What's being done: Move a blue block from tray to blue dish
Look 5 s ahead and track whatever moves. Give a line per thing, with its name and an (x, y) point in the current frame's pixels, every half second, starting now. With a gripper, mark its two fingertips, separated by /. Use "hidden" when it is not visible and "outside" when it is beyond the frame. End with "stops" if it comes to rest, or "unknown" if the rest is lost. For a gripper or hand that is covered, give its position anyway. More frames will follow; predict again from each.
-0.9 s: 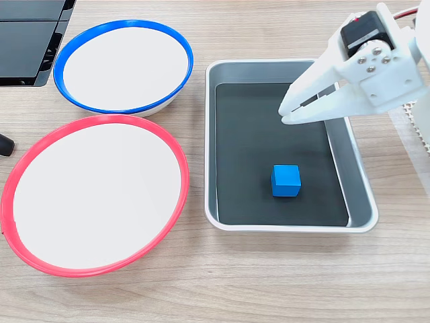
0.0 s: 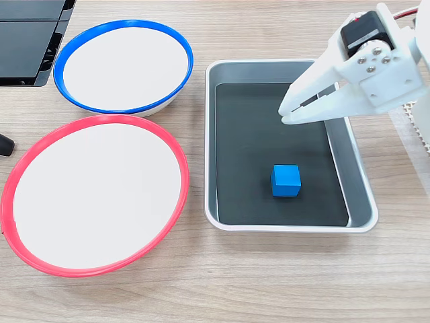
blue block: (286, 180) (286, 180) (286, 180) (286, 180) (286, 180) (269, 147) (231, 120) (182, 101) (133, 83) (114, 75) (114, 75)
white robot gripper: (280, 113)/(283, 121) (288, 107)/(293, 113) (323, 97)/(323, 87) (305, 162)/(297, 126) (293, 196)/(283, 154) (272, 166)/(269, 132) outside outside outside outside outside

